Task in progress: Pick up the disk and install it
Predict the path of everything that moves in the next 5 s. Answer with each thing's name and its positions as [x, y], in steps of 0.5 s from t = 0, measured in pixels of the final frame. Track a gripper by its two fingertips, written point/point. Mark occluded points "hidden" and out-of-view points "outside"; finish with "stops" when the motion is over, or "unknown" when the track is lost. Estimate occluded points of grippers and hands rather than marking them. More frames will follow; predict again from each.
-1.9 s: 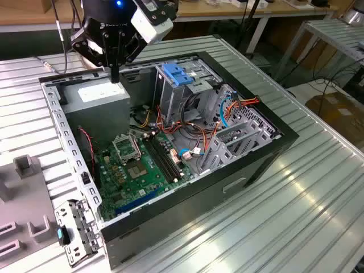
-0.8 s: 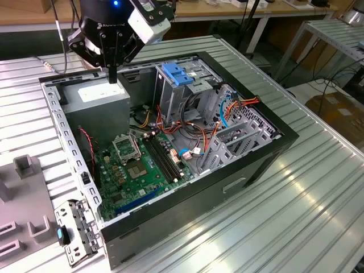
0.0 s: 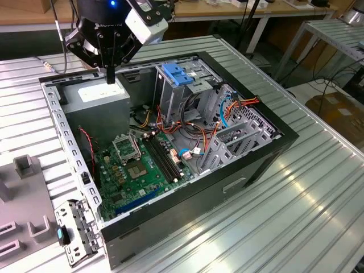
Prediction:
gripper: [111, 81]/[110, 81] [110, 82]/[109, 82] [109, 82]/[108, 82] [108, 82]/[108, 82] [108, 82]/[107, 82] [107, 82]/[107, 82] [106, 82]/[106, 83] [105, 83]/[104, 83] [104, 83]/[103, 83] stops

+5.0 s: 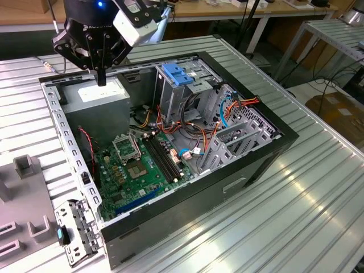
gripper: [102, 84]/[101, 84] [101, 84]/[100, 84] [100, 84]/[99, 84] [98, 84]/[98, 84] [97, 85]/[96, 85] [96, 85]/[95, 85] [93, 85]/[93, 85] [89, 86]/[89, 86] [86, 87]/[86, 87] [84, 87]/[84, 87] [81, 88]/[80, 88]

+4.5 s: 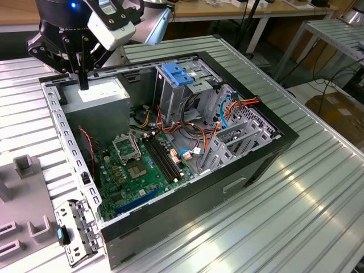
gripper: [84, 87]/[84, 87] [81, 88]/[80, 88] [79, 89]/[79, 89] [78, 89]/[77, 89] [75, 90]/[75, 90] [74, 90]/[74, 90] [72, 91]/[72, 91] [70, 91]/[70, 91] [67, 92]/[67, 92] [65, 92]/[65, 92] [64, 93]/[63, 93]

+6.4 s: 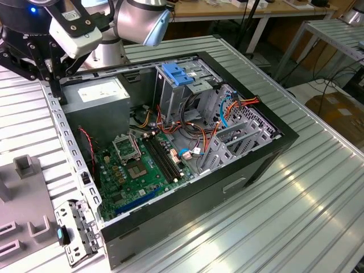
gripper: [58, 94]/[58, 95] [56, 95]/[56, 95] [54, 96]/[54, 96] [53, 96]/[52, 96] [51, 97]/[50, 97] [48, 97]/[48, 97] [47, 98]/[46, 98] [45, 98]/[45, 98] [44, 99]/[43, 99] [42, 99]/[42, 99] [41, 100]/[40, 100]

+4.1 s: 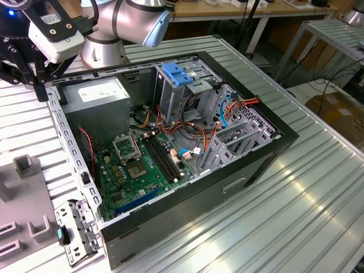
gripper: [44, 99]/[43, 99] [42, 99]/[41, 99] [40, 100]/[40, 100] [38, 100]/[38, 100] [36, 101]/[36, 101] [34, 101]/[34, 102] [33, 102]/[32, 102] [30, 103]/[30, 103] [28, 103]/[28, 103] [26, 104]/[26, 104] [24, 104]/[24, 105]

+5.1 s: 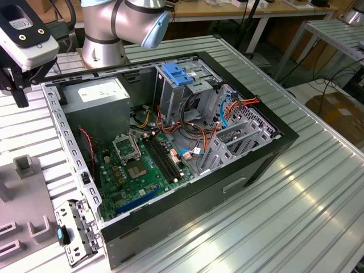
gripper: [24, 105]/[23, 105] [17, 106]/[16, 106] [6, 108]/[6, 108] outside outside outside outside outside outside outside outside

